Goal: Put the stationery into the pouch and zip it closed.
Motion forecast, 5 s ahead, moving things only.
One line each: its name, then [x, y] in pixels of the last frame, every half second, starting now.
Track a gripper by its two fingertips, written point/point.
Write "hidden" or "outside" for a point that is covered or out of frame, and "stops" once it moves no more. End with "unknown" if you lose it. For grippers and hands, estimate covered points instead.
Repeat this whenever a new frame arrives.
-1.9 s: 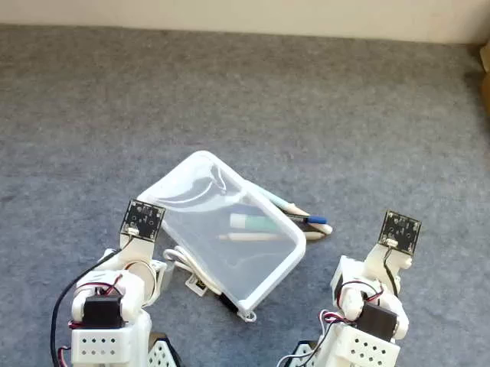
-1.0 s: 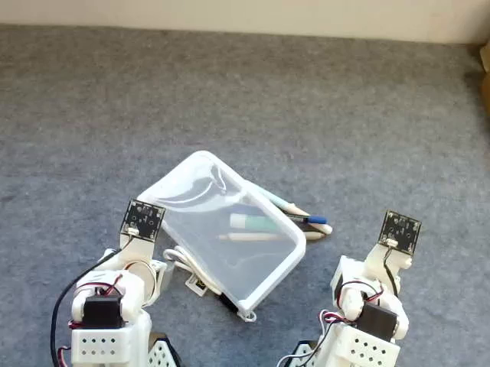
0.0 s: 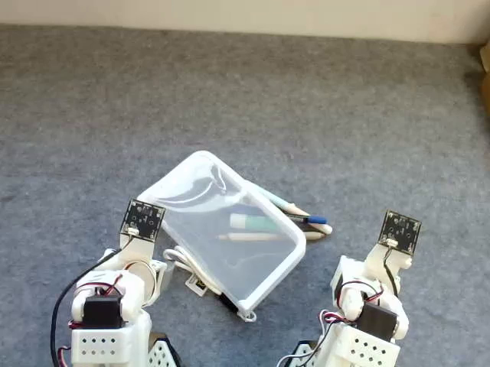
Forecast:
left gripper: [142, 265]/[152, 265] [142, 265]/[152, 265] [142, 265]/[152, 265] [142, 265]/[152, 265] [142, 265]/[152, 265] [141, 261]/[158, 261] [138, 255]/[169, 254] [136, 249]/[180, 247] [134, 245]/[185, 253] [129, 245]/[176, 273] [99, 255]/[153, 272]
right gripper: [371, 274]/[363, 272] [371, 274]/[363, 272] [371, 274]/[363, 272] [365, 272]/[357, 271] [356, 269]/[348, 268] [346, 263]/[338, 263] [337, 255]/[327, 257] [327, 247]/[315, 250] [323, 244]/[311, 248] [323, 244]/[311, 248] [300, 256]/[288, 260]

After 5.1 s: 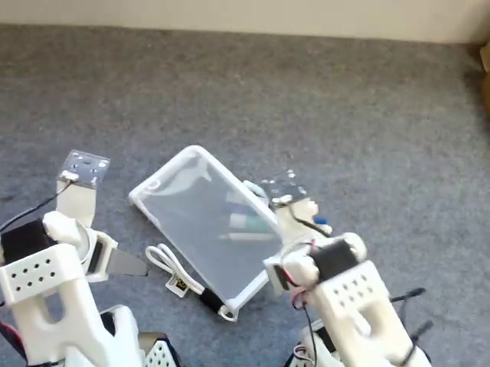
clear zipper pouch: [214, 224] [205, 224] [187, 221] [176, 214] [176, 214] [176, 214] [176, 214] [176, 214] [172, 211] [173, 211] [192, 220]
blue and black marker: [278, 215] [278, 213] [277, 208] [276, 203] hidden hidden [276, 203] stops
left gripper: [92, 258]/[148, 271] [83, 260]/[141, 270] [80, 260]/[139, 267] [80, 257]/[138, 261] [78, 255]/[137, 254] stops
right gripper: [294, 258]/[282, 263] [264, 257]/[254, 263] [256, 235]/[246, 240] [252, 204]/[242, 208] [255, 210]/[245, 214] [266, 224]/[253, 230] [249, 263]/[227, 269] [237, 279]/[214, 285] [231, 275]/[206, 279] [230, 274]/[210, 278] [248, 280]/[232, 284]

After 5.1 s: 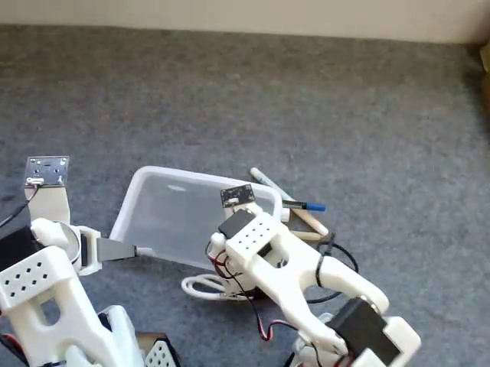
clear zipper pouch: [197, 222] [197, 222] [185, 210] [169, 200] [170, 201] [170, 201] [170, 201] [170, 200] [170, 200] [159, 198] [149, 195]
left gripper: [77, 254]/[136, 252] [77, 254]/[136, 252] [77, 254]/[136, 252] [77, 254]/[136, 252] [77, 254]/[136, 252] [77, 254]/[136, 252] [80, 252]/[139, 249] [83, 250]/[142, 247] [86, 248]/[145, 245] [83, 244]/[143, 242] [88, 240]/[150, 238]
right gripper: [252, 281]/[237, 285] [253, 278]/[238, 281] [240, 266]/[228, 270] [234, 254]/[224, 256] [241, 265]/[218, 267] [248, 261]/[223, 261] [248, 264]/[228, 263] [247, 266]/[233, 266] [247, 268]/[238, 268] [238, 256]/[230, 259] [228, 244]/[221, 248]

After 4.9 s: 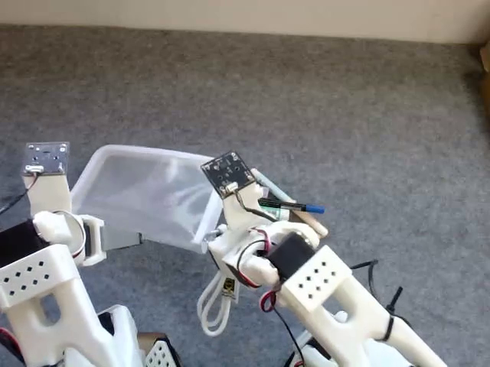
clear zipper pouch: [150, 196] [143, 189] [139, 185] [135, 181] [135, 173] [137, 164] [139, 156] [140, 152] [143, 152] [152, 150] [137, 153]
left gripper: [81, 242]/[142, 239] [116, 231]/[184, 233] [120, 228]/[187, 232] [118, 227]/[179, 230] [117, 225]/[167, 226] [116, 223]/[155, 221] [116, 220]/[142, 216] [117, 220]/[140, 217] [117, 219]/[152, 217] [122, 218]/[149, 218] [118, 221]/[127, 221]
right gripper: [230, 247]/[223, 251] [220, 231]/[211, 235] [207, 218]/[198, 224] [193, 207]/[184, 214] [188, 208]/[179, 216] [186, 213]/[177, 221] [183, 219]/[175, 226] [178, 228]/[170, 236] [178, 234]/[169, 242] [180, 238]/[172, 246] [186, 237]/[175, 248]

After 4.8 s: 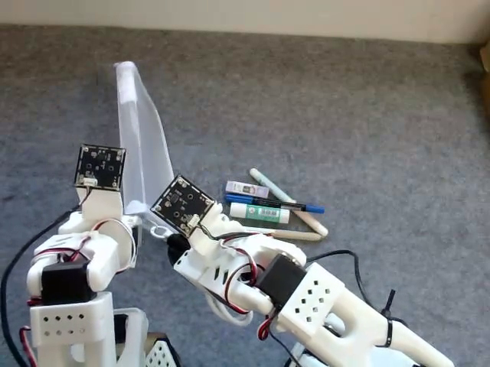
clear zipper pouch: [145, 150] [125, 157] [126, 156] [125, 158] [118, 172] [114, 181] [114, 181] [115, 181] [117, 181] [133, 180] [144, 177]
left gripper: [129, 219]/[139, 219] [101, 225]/[109, 224] [101, 231]/[125, 228] [95, 238]/[131, 232] [74, 248]/[111, 235] [47, 259]/[78, 241] [25, 270]/[51, 250] [21, 272]/[48, 252] [21, 272]/[48, 252] [21, 272]/[48, 252] [31, 267]/[60, 246]
right gripper: [177, 236]/[168, 243] [199, 239]/[184, 256] [210, 243]/[193, 266] [210, 245]/[192, 269] [205, 243]/[186, 267] [188, 252]/[170, 275] [169, 267]/[152, 288] [174, 268]/[160, 286] [194, 249]/[184, 260] [256, 227]/[248, 235] [287, 238]/[279, 245]

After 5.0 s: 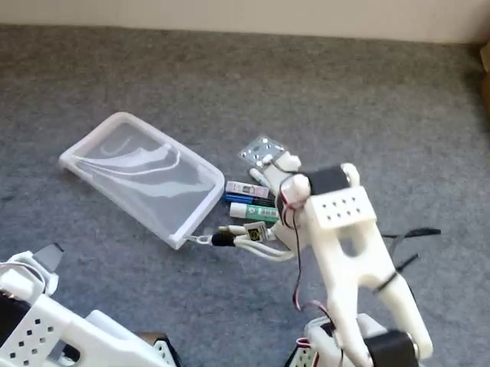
left gripper: [31, 267]/[60, 246] [31, 266]/[62, 245] [31, 266]/[62, 245] [31, 266]/[62, 245] [31, 266]/[62, 245] [31, 266]/[62, 245] [31, 266]/[62, 245] [49, 255]/[82, 237] [77, 242]/[115, 230] [104, 233]/[148, 228] [131, 224]/[181, 226]
right gripper: [287, 238]/[279, 245] [289, 246]/[281, 254] [282, 242]/[270, 257] [269, 245]/[255, 262] [251, 252]/[238, 270] [242, 250]/[230, 269] [238, 247]/[230, 261] [233, 239]/[227, 248] [225, 229]/[218, 237] [213, 221]/[206, 229] [202, 214]/[194, 222]

